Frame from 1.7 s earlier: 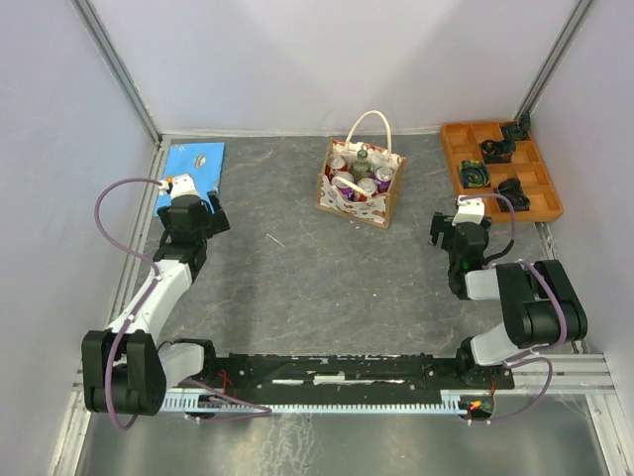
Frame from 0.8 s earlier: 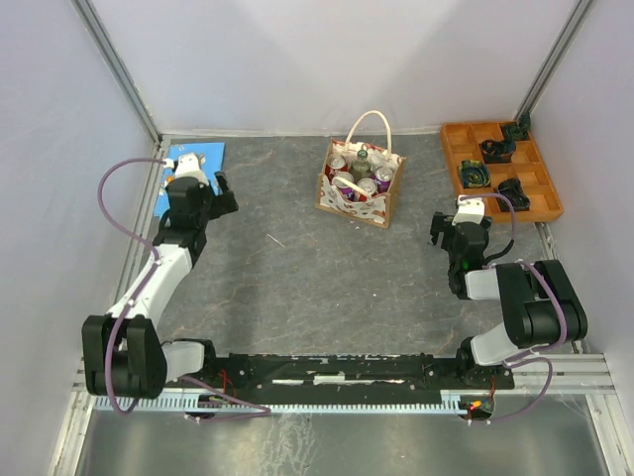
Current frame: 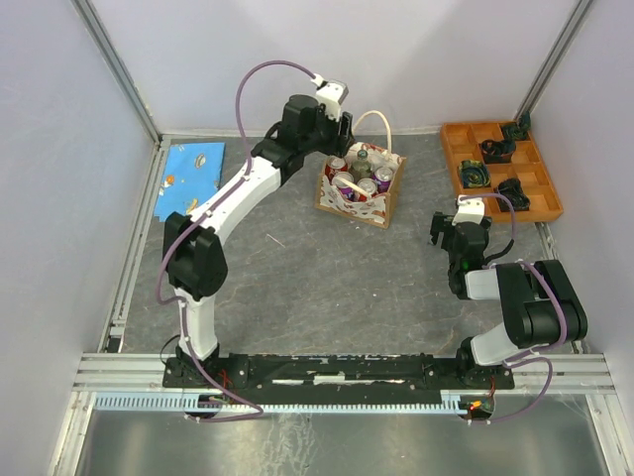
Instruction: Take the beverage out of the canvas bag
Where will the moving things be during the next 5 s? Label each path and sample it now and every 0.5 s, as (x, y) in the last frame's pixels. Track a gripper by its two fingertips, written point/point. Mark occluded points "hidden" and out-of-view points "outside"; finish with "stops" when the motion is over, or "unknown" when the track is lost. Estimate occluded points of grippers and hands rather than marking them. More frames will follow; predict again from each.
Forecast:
red cola can: (366, 194) (366, 194) (366, 194) (366, 194) (366, 194) hidden hidden hidden (364, 171) (333, 152) (283, 163)
robot's left gripper: (336, 133)/(353, 140) (358, 161)/(372, 170) (360, 175)/(381, 190) (359, 177)/(380, 192) (361, 181)/(380, 196) (362, 184)/(381, 198) (361, 187)/(378, 200) (361, 184)/(378, 198) (367, 151)/(385, 165) (326, 117)/(350, 130) (266, 171)/(290, 176)

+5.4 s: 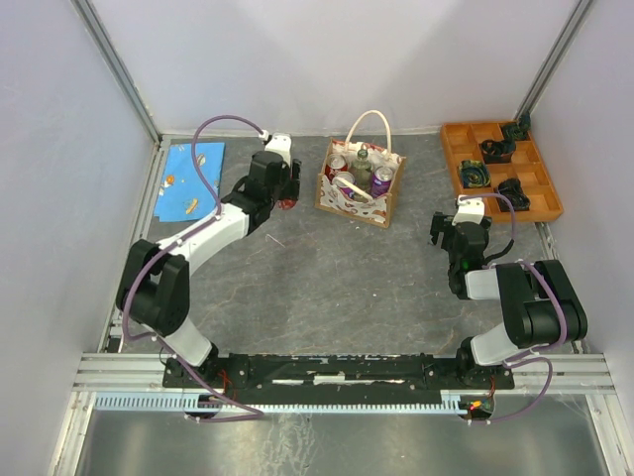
red cola can: (286, 191) (286, 205) stops
robot's left gripper: (272, 179)/(295, 182) (274, 196)/(297, 198) (276, 194)/(298, 196) (269, 187)/(299, 189) (294, 113)/(318, 117) (356, 156)/(366, 161) (343, 163)/(359, 171) (330, 169)/(357, 182) (332, 174)/(357, 186) (333, 178)/(358, 189) (336, 182)/(359, 193)

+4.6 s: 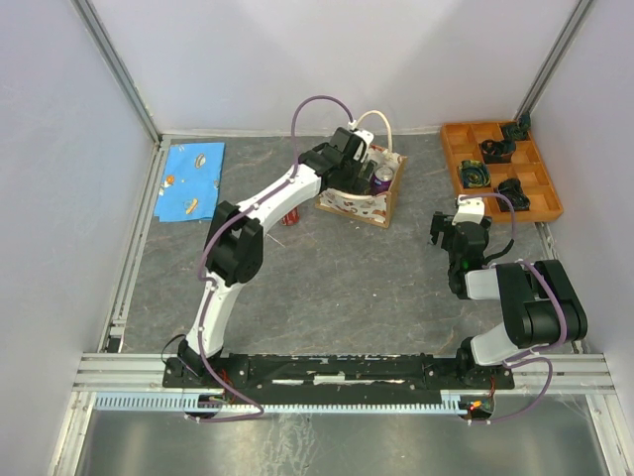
purple soda can: hidden (343, 189) (343, 187) (343, 173) (322, 148) (260, 175) (246, 203) (256, 210) stops
robot's left gripper: (334, 179)/(359, 191) (337, 182)/(357, 191) (338, 182)/(357, 191) (343, 165)/(364, 176) (311, 127)/(337, 138) (239, 162)/(266, 167) (230, 200)/(255, 199) (241, 204)/(263, 202) (241, 204)/(266, 201) (238, 185)/(268, 182) (311, 123)/(340, 134)

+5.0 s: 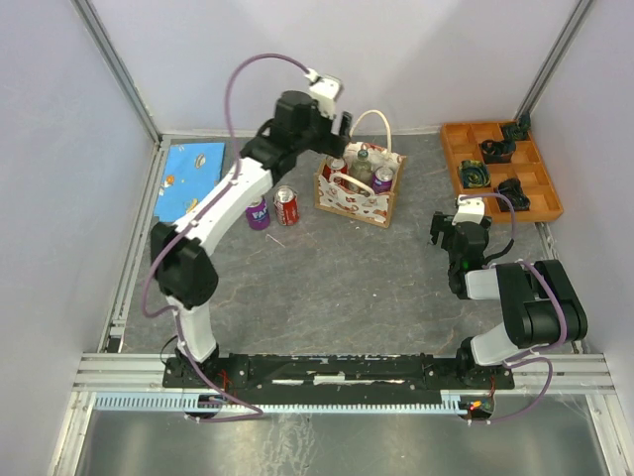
red cola can: (337, 172) (337, 172) (337, 172) (337, 172) (337, 172) hidden hidden hidden (339, 171) (340, 158) (336, 142)
robot's left gripper: (322, 128)/(350, 140) (344, 157)/(366, 172) (335, 156)/(358, 172) (328, 150)/(352, 167) (325, 153)/(348, 171) (327, 161)/(349, 178) (331, 163)/(348, 175) (331, 163)/(348, 175) (333, 168)/(350, 181) (333, 142)/(352, 156) (325, 124)/(346, 138)

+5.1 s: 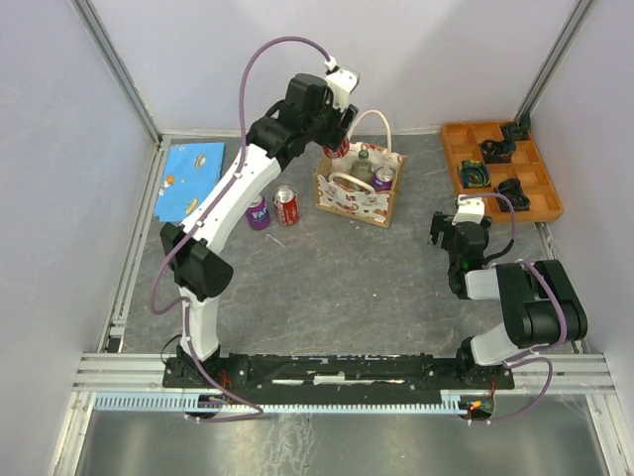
red cola can: (336, 140) (296, 159) (287, 218) (297, 232) stops
robot's left gripper: (322, 119)/(344, 133) (279, 141)/(304, 154) (275, 201)/(297, 212) (285, 217)/(306, 228) (291, 220)/(311, 230) (284, 216)/(312, 230) (293, 177)/(324, 190) (346, 114)/(364, 123) (352, 138)/(373, 149) (358, 143)/(377, 153) (356, 152)/(375, 161)

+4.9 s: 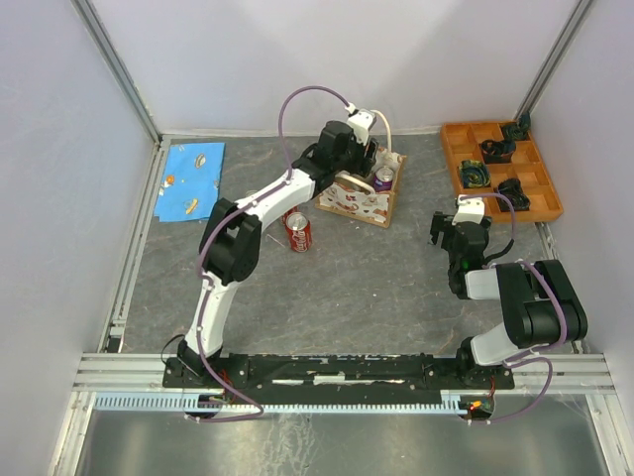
clear glass bottle: (362, 171) (362, 171) (360, 169) (352, 165) (320, 152) (268, 198) (255, 223) (254, 235) (261, 239) stops
robot's left gripper: (356, 152)/(375, 162) (363, 153)/(370, 156) (362, 152)/(369, 155) (353, 151)/(361, 154) (320, 118)/(330, 123) (259, 168)/(269, 171) (255, 206)/(265, 209) (249, 207)/(259, 207) (257, 211)/(267, 212) (251, 205)/(273, 207) (266, 140)/(290, 143)

